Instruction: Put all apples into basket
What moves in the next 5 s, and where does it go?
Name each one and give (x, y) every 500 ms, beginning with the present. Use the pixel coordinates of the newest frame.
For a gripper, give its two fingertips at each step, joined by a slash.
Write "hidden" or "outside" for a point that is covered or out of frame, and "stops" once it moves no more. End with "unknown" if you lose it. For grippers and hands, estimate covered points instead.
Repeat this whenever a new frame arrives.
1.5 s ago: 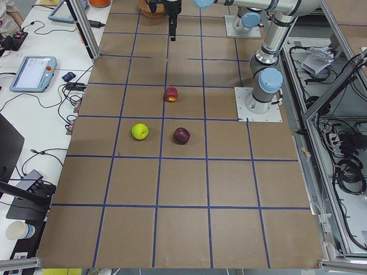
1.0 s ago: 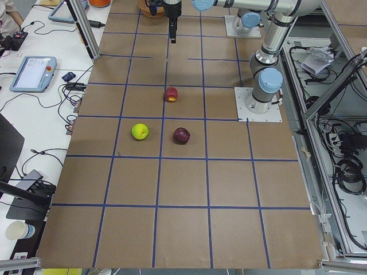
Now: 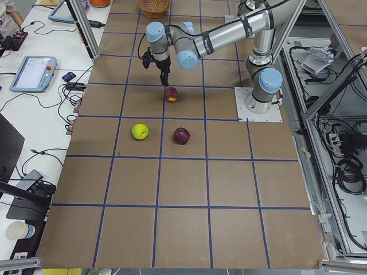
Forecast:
red-yellow apple: (171, 95) (169, 90) (168, 86) (167, 77) (168, 52) hidden hidden hidden (169, 53) stops
robot's left gripper: (167, 85)/(168, 73) (168, 96)/(170, 83) (170, 99)/(171, 88) (164, 80)/(164, 72) (167, 53)/(166, 45) (168, 54)/(167, 45) (159, 61)/(159, 50) (159, 101)/(159, 87) (178, 133)/(179, 117) (182, 139)/(184, 123) (181, 143)/(183, 128)
robot's right gripper: outside outside outside outside outside outside outside (170, 5)/outside (167, 31)/(168, 24) (165, 47)/(166, 41) (166, 53)/(167, 46)

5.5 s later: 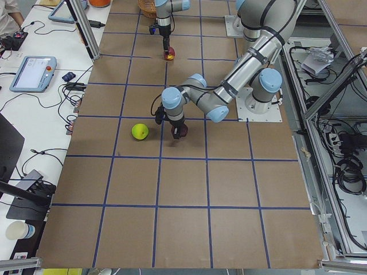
red-yellow apple: (169, 53) (168, 53) (168, 52) hidden hidden hidden (160, 2) (162, 3) (162, 3) (162, 3) hidden
dark red apple: (179, 131) (172, 95) (166, 70) (165, 62) (163, 54) (162, 47) (163, 44) hidden hidden (163, 41) (163, 39)
green apple: (140, 131) (140, 131) (140, 131) (140, 131) (140, 131) (140, 131) (140, 131) (140, 131) (140, 131) (140, 131) (142, 121)
robot's left gripper: (178, 136)/(180, 123) (165, 92)/(167, 80) (169, 71)/(169, 59) (165, 62)/(165, 50) (164, 60)/(163, 48) (155, 55)/(154, 42) (148, 75)/(151, 61) (142, 112)/(147, 99) (134, 127)/(144, 114) (136, 134)/(146, 121) (138, 136)/(146, 124)
robot's right gripper: (167, 56)/(168, 49) (168, 57)/(169, 52) (161, 46)/(163, 42) (151, 12)/(153, 7) outside (154, 3)/outside (156, 4)/outside outside (151, 11)/(153, 5) (157, 36)/(159, 29) (159, 41)/(161, 34)

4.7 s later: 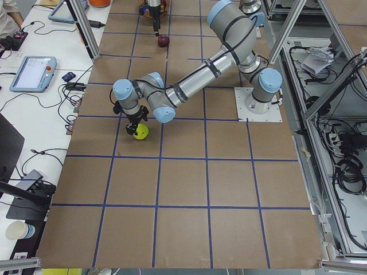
green apple: (140, 131) (143, 115) (146, 98) (149, 82) (154, 62) (157, 53) (159, 52) stops
robot's left gripper: (137, 135)/(146, 122) (138, 135)/(146, 123) (138, 115)/(145, 104) (148, 88)/(150, 76) (155, 66)/(154, 55) (159, 57)/(159, 47) (153, 48)/(154, 38) (154, 45)/(157, 33) (165, 50)/(168, 38) stops
robot's right gripper: (158, 40)/(160, 33) (160, 42)/(161, 35) (163, 47)/(164, 39) (160, 41)/(161, 34) (152, 6)/(155, 0) outside outside outside outside (149, 6)/(152, 1) (145, 34)/(151, 28)

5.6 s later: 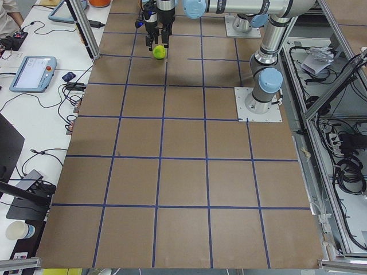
green apple: (160, 52) (160, 52) (159, 51) (154, 33) (149, 11) hidden hidden hidden hidden hidden hidden
robot's right gripper: (151, 52)/(156, 45) (157, 55)/(162, 48) (157, 55)/(162, 49) (150, 36)/(154, 29) (146, 3)/outside (151, 1)/outside (153, 5)/outside outside outside outside (186, 0)/outside

